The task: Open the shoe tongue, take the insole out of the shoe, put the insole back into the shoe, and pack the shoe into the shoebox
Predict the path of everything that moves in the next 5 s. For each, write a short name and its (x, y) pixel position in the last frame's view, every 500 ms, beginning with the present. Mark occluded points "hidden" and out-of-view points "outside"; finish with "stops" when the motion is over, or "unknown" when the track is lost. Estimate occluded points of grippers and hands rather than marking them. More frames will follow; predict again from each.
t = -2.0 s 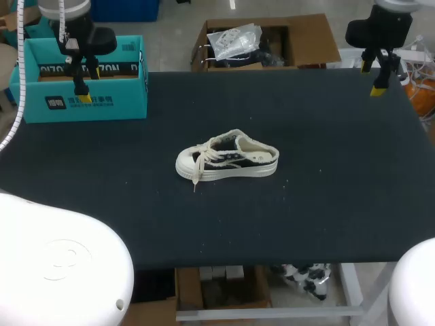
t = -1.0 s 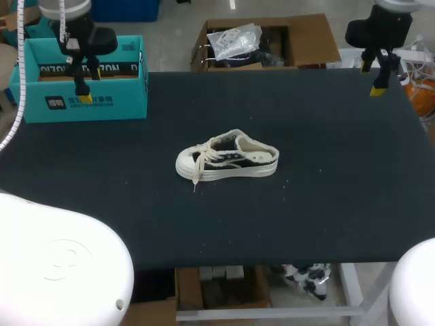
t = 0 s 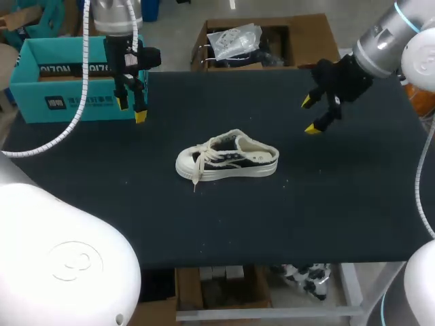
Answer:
robot's left gripper: (132, 109) (147, 107) (174, 112) (187, 120) (194, 124) (197, 126) (208, 129) (224, 134) (231, 138) (230, 137) (204, 133)
robot's right gripper: (310, 116) (307, 120) (286, 142) (279, 154) (272, 160) (263, 161) stops

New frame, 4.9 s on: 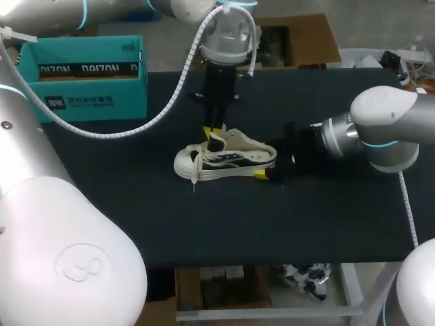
robot's left gripper: (212, 131) (188, 143) (188, 138) (196, 115) (203, 112) (216, 125) (220, 137) (224, 144) (224, 162) (225, 168) (225, 167)

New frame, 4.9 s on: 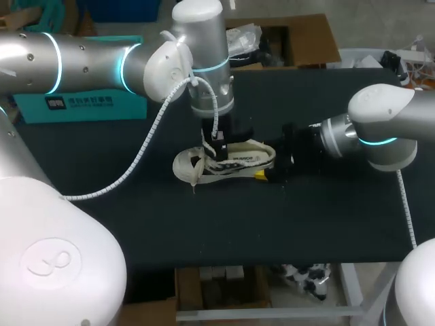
robot's left gripper: (225, 167) (223, 164) (228, 159) (228, 159) (231, 154) (226, 146) (230, 148) (231, 157) (229, 166) (229, 165) (226, 161)

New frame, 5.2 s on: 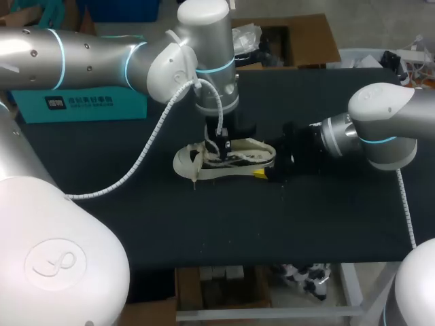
blue and white insole: (226, 160) (226, 160) (226, 160) (226, 161) (226, 161) (227, 160) (227, 159) (227, 158) (226, 158) (227, 155) (231, 150)
robot's left gripper: (228, 160) (228, 162) (230, 165) (230, 166) (230, 163) (229, 158) (232, 157) (232, 155) (236, 148) (232, 141) (230, 141)

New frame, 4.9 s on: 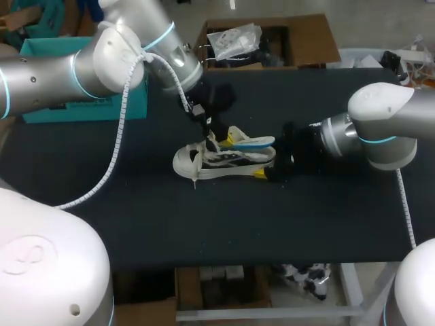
blue and white insole: (229, 149) (238, 155) (238, 155) (238, 155) (238, 155) (238, 155) (238, 155) (238, 154) (238, 151) (237, 148) (254, 143)
robot's left gripper: (229, 140) (235, 144) (249, 156) (260, 156) (264, 156) (266, 153) (267, 149) (265, 148) (257, 142) (257, 137) (269, 129)

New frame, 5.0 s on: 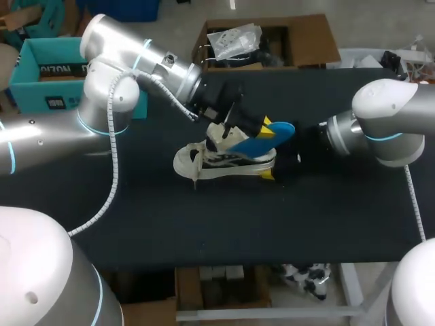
black and white canvas shoe: (224, 156) (224, 156) (224, 156) (224, 156) (224, 156) (224, 156) (224, 156) (224, 156) (224, 158) (221, 159) (225, 167)
blue and white insole: (254, 143) (267, 124) (253, 109) (238, 95) (204, 95) (165, 104) (145, 110) (140, 112) (151, 106) (169, 85) (176, 77)
robot's left gripper: (269, 129) (272, 103) (262, 98) (243, 70) (195, 67) (148, 79) (127, 84) (122, 87) (137, 83) (158, 60) (162, 48)
robot's right gripper: (266, 162) (289, 158) (297, 149) (289, 126) (269, 120) (250, 120) (234, 128) (231, 133) (229, 137) (228, 139) (235, 151)

